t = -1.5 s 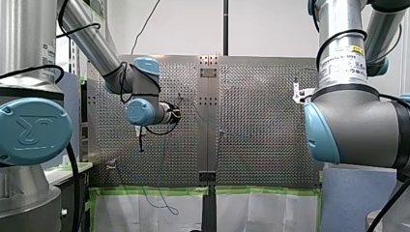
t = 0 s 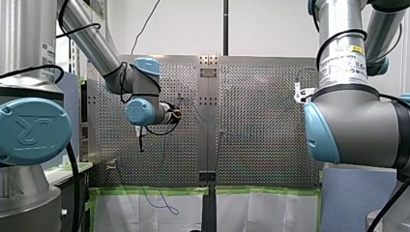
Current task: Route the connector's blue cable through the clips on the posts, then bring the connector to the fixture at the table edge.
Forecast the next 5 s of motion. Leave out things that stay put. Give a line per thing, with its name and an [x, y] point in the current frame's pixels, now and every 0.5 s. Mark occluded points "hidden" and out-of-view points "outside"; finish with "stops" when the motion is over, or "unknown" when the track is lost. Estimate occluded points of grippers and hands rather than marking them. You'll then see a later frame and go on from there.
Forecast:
thin blue cable: [168, 153] [168, 153] [168, 153] [168, 147] [171, 137] [177, 133] stops
robot's left gripper: [177, 115] [177, 115] [177, 115] [177, 115] [179, 114] [179, 114] [171, 114] [167, 115] [158, 118] stops
robot's right gripper: [307, 97] [308, 97] [310, 97] [310, 97] [314, 96] [305, 89] [292, 107] [278, 123] [267, 123] [252, 123] [247, 124]

